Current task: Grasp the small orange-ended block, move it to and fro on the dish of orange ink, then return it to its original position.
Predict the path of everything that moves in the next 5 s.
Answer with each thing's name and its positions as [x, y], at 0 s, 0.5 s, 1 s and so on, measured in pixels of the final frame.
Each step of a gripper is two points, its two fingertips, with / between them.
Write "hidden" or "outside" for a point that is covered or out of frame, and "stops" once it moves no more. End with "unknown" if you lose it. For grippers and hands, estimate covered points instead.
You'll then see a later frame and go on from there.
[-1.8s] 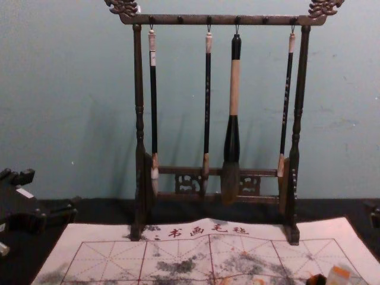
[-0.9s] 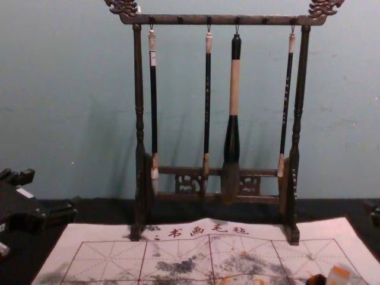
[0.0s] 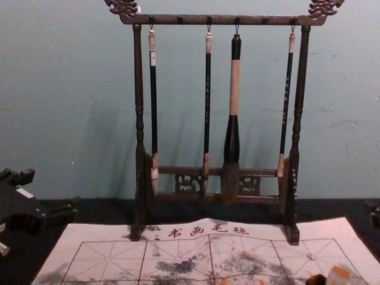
robot's right gripper: [370, 204]/outside [371, 192]/outside [378, 230]/outside outside outside/[359, 250] outside/[353, 251] outside/[353, 251] outside/[348, 256] [338, 276]/[344, 265] [341, 274]/[344, 268] [341, 272]/[345, 266]

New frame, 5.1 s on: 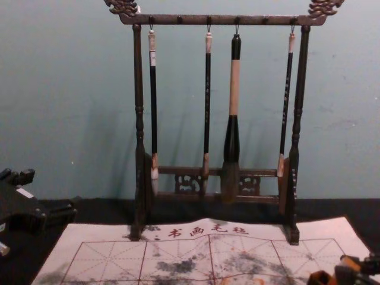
small orange-ended block: [343, 276] [342, 259] [309, 261] [277, 263] [252, 273] [229, 280] [217, 282] [218, 279] [234, 278] [240, 283] [227, 284]
robot's right gripper: [341, 269]/[345, 264] [347, 243]/[350, 238] [327, 205]/[331, 200] [277, 240]/[280, 233] [251, 269]/[254, 261] [226, 280]/[228, 272] [212, 284]/[214, 276] [215, 276]/[218, 269] [232, 273]/[235, 266] outside/[238, 278] outside

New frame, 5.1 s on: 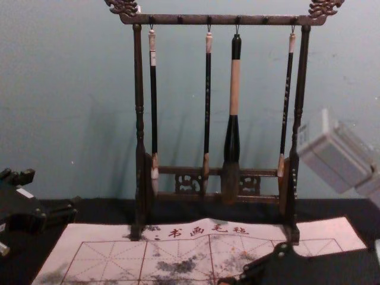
small orange-ended block: [224, 284] [222, 283] [232, 280] [244, 281] [242, 284] [234, 284] [233, 283] [245, 281] [256, 282] [253, 284] [243, 284]
robot's right gripper: outside outside/[217, 280] [229, 277]/[231, 270] [243, 282]/[245, 275] outside/[242, 282] outside outside/[230, 279] [242, 280]/[244, 272] outside/[258, 279] outside outside

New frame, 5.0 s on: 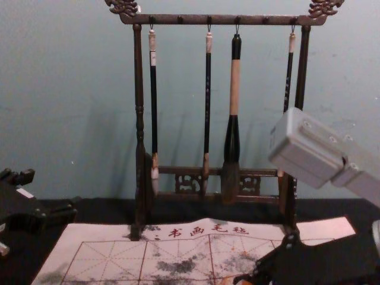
small orange-ended block: [243, 284] [250, 283] [269, 264] [313, 229] [340, 231] [346, 250] [347, 263] [344, 266] [344, 269] [343, 272] [342, 276]
robot's right gripper: outside outside/[246, 281] [269, 260]/[271, 252] [318, 216]/[321, 210] [345, 222]/[348, 216] [355, 242]/[358, 236] [353, 256]/[356, 249] [349, 256]/[351, 250] [349, 255]/[352, 249] [347, 263]/[350, 257] [343, 279]/[345, 273]

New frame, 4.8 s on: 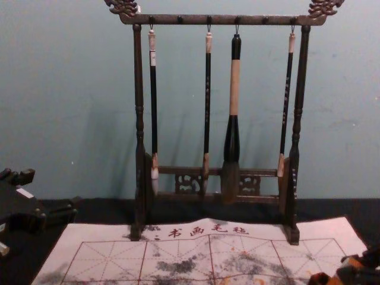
small orange-ended block: [343, 275] [341, 278] [339, 280] stops
robot's right gripper: [344, 271]/[347, 265] [341, 281]/[343, 274] [334, 282]/[337, 276] [332, 283]/[335, 276] [332, 283]/[335, 276] [333, 283]/[335, 276] outside/[336, 269] outside/[340, 260] outside/[341, 252] [320, 222]/[353, 189] [358, 213]/outside

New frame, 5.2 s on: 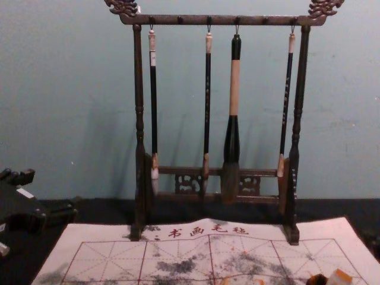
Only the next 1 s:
robot's right gripper: [371, 237]/outside [379, 248]/outside [379, 246]/outside

